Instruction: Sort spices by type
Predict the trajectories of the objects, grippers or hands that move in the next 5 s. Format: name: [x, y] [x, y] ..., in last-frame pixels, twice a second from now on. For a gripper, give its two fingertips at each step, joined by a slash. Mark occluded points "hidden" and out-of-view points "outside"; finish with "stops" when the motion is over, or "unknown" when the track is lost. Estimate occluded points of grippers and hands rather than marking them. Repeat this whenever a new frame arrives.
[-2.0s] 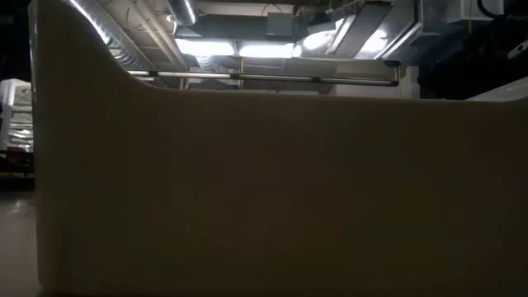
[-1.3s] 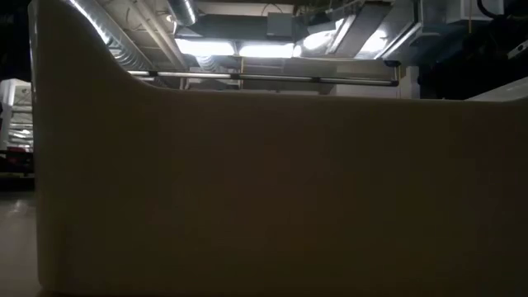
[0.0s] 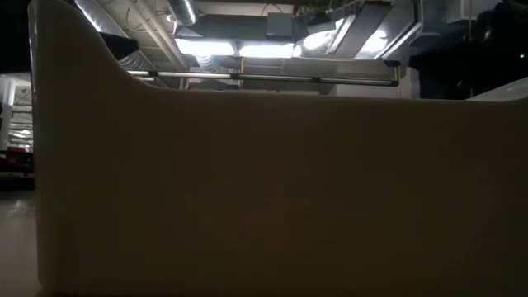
left gripper: [137, 49]/[137, 41] [136, 18]/[135, 11] [144, 42]/[148, 35] [151, 66]/[160, 60] [155, 93]/[167, 88] [155, 120]/[172, 117] [148, 134]/[167, 130] [142, 144]/[160, 140] [142, 151]/[156, 148] [145, 146]/[157, 143] [175, 116]/[186, 115]
right gripper: [408, 65]/[410, 57] [409, 62]/[411, 54] [407, 72]/[409, 65] [406, 83]/[407, 76] [405, 89]/[406, 83] stops

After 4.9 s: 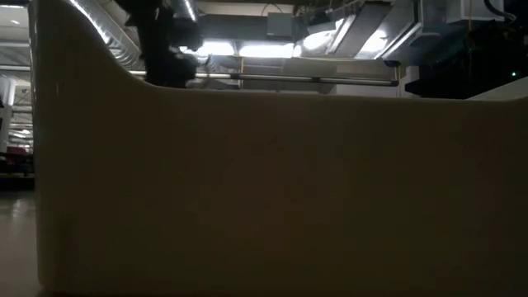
left gripper: [165, 116]/[177, 114] [202, 118]/[213, 118] [228, 127]/[240, 127] [232, 143]/[244, 143] [236, 157]/[248, 157] [232, 151]/[249, 151] [230, 139]/[248, 139] [229, 139]/[246, 139] [228, 144]/[244, 144] [226, 139]/[241, 139] [197, 126]/[214, 126]

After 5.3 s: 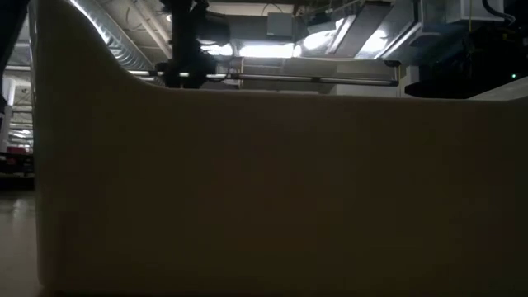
left gripper: [177, 117]/[195, 117] [174, 144]/[193, 144] [180, 163]/[200, 163] [184, 166]/[203, 166] [187, 162]/[206, 162] [191, 158]/[209, 158] [190, 152]/[208, 152] [187, 145]/[207, 145] [189, 150]/[209, 150] [194, 162]/[214, 162] [195, 167]/[211, 167]

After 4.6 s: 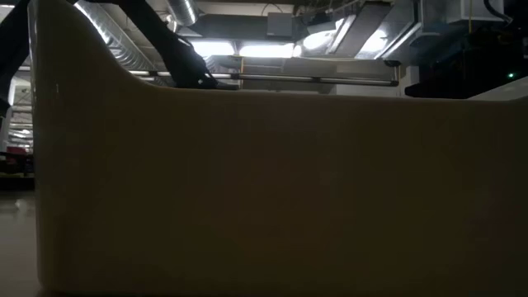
left gripper: [195, 163]/[214, 163] [195, 167]/[211, 167] [195, 162]/[210, 162] [204, 137]/[220, 136] [248, 90]/[267, 79] [251, 129]/[271, 122] [252, 143]/[278, 135] [229, 116]/[246, 105] [204, 87]/[211, 73] [140, 55]/[149, 52] outside

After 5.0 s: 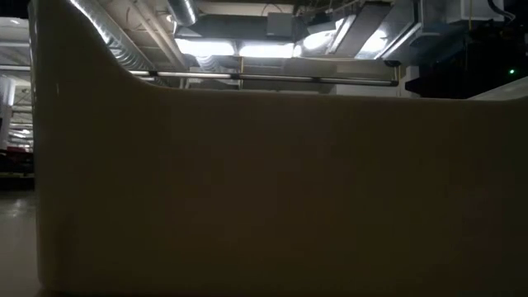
left gripper: outside outside [20, 111]/[50, 106] [95, 78]/[126, 63] [77, 72]/[107, 58] [60, 62]/[89, 49] [68, 44]/[87, 35] [125, 66]/[141, 58] [130, 88]/[151, 85] [138, 100]/[160, 97] [148, 108]/[168, 106]

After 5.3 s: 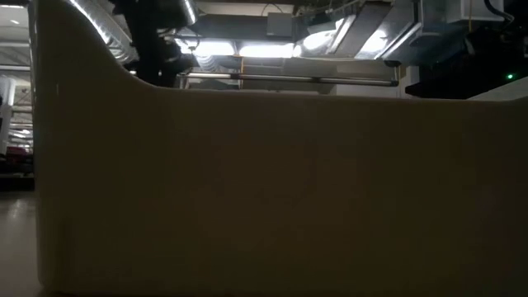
left gripper: [153, 114]/[173, 111] [152, 118]/[172, 114] [151, 121]/[171, 118] [149, 129]/[168, 126] [150, 145]/[168, 143] [156, 157]/[174, 155] [158, 159]/[176, 158] [162, 153]/[181, 152] [155, 142]/[173, 141] [150, 145]/[168, 143] [150, 152]/[168, 150]

